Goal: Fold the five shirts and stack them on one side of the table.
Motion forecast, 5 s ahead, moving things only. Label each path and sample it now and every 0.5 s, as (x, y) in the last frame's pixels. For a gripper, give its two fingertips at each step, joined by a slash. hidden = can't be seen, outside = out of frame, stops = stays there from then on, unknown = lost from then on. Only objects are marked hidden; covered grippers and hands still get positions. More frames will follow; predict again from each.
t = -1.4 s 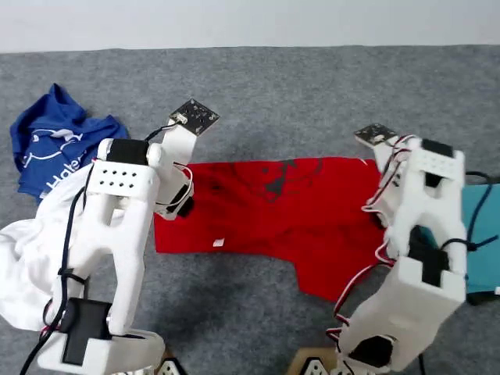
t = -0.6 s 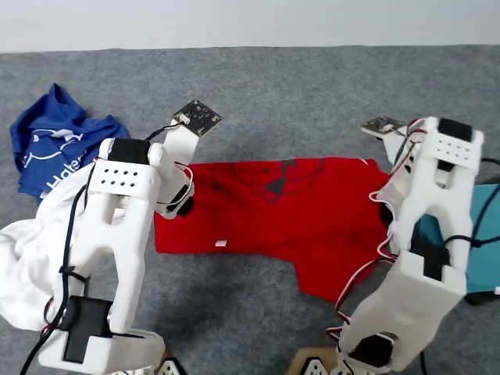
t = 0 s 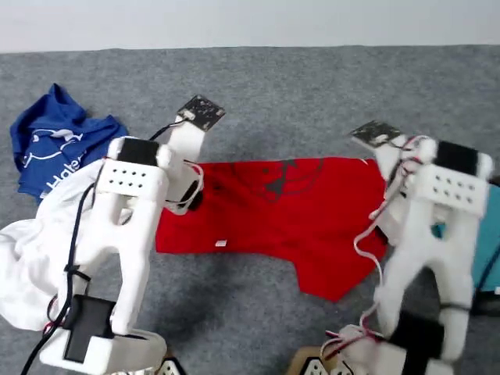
red shirt: (281, 215) (281, 215) (281, 215) (281, 214) (280, 213) (278, 211) (275, 207) stops
left gripper: (183, 206)/(191, 195) (243, 242)/(258, 234) (303, 278)/(325, 273) (327, 285)/(347, 282) (328, 273)/(341, 270) (326, 257)/(333, 255) (314, 226)/(320, 223) (302, 195)/(308, 191) (290, 186)/(302, 174) (304, 200)/(320, 188) (320, 256)/(340, 249)
right gripper: (390, 242)/(380, 230) (420, 274)/(415, 261) (451, 307)/(450, 293) (463, 320)/(464, 305) stops

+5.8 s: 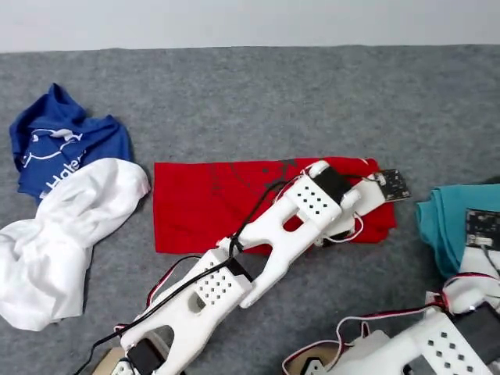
left gripper: (320, 240)/(332, 234) (322, 223)/(328, 220) (322, 219)/(328, 215) (315, 197)/(324, 191) (307, 187)/(320, 176) (264, 181)/(276, 167) (222, 174)/(231, 158) (187, 172)/(195, 155) (191, 193)/(199, 178) (199, 220)/(206, 209) (180, 230)/(186, 219)
right gripper: (455, 318)/(456, 304) (454, 316)/(455, 302) (454, 316)/(455, 302) (454, 316)/(455, 302) (449, 314)/(450, 300) (417, 280)/(415, 267) (384, 247)/(380, 234) (360, 219)/(355, 206) (370, 211)/(365, 200) (376, 194)/(371, 185) (378, 198)/(373, 188)

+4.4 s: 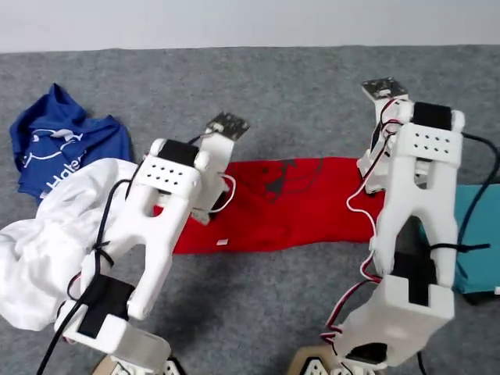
red shirt: (271, 204) (271, 204) (271, 205) (271, 205) (271, 205) (271, 205) (271, 205) (271, 205) (255, 205) (255, 205) (269, 198)
left gripper: (203, 218)/(210, 207) (184, 228)/(190, 217) (164, 238)/(170, 226) (128, 253)/(131, 240) (66, 276)/(62, 261) (58, 285)/(53, 271) (64, 293)/(60, 279) stops
right gripper: (376, 194)/(371, 184) (378, 197)/(373, 187) (379, 201)/(374, 190) (349, 200)/(345, 188) (270, 194)/(268, 180) (189, 203)/(183, 186) (161, 215)/(153, 198) (159, 220)/(152, 207) (155, 213)/(152, 207) (156, 210)/(153, 204) (202, 176)/(199, 170)

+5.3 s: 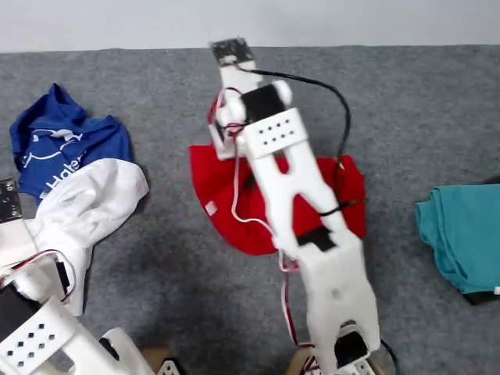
red shirt: (277, 193) (296, 199) (312, 202) (317, 197) stops
right gripper: (229, 156)/(227, 150) (288, 175)/(285, 169) (339, 187)/(335, 182) (347, 169)/(342, 163) (351, 167)/(343, 156) (335, 178)/(325, 163) (337, 198)/(329, 185) (369, 223)/(361, 212) (357, 245)/(349, 235) (322, 256)/(314, 247) (305, 234)/(297, 225)

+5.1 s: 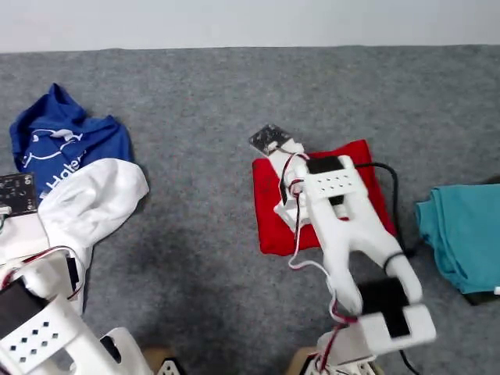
red shirt: (320, 199) (321, 206) (321, 209) (319, 208) (318, 208) (318, 206) (318, 206) (315, 207) (311, 208) stops
right gripper: (300, 230)/(293, 221) (297, 237)/(290, 229) (313, 209)/(308, 202) (317, 183)/(312, 175) (332, 173)/(327, 166) (342, 170)/(337, 162) (284, 185)/(278, 177) (281, 207)/(275, 199) (279, 228)/(273, 221) (276, 237)/(270, 229) (315, 233)/(311, 223)

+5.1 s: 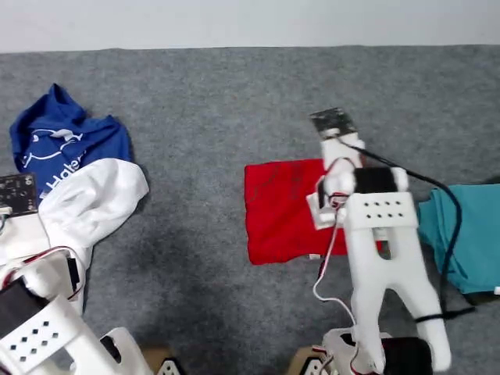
red shirt: (309, 209) (309, 209) (312, 209) (312, 209) (314, 209) (314, 209) (314, 209) (314, 209) (314, 209) (313, 199) (314, 180)
right gripper: (325, 232)/(322, 222) (330, 234)/(327, 225) (369, 242)/(366, 234) (340, 251)/(337, 242) (366, 255)/(363, 248) (353, 254)/(350, 246) (352, 236)/(351, 227) (337, 221)/(337, 212) (331, 219)/(330, 211) (340, 203)/(338, 195) (346, 178)/(341, 171)

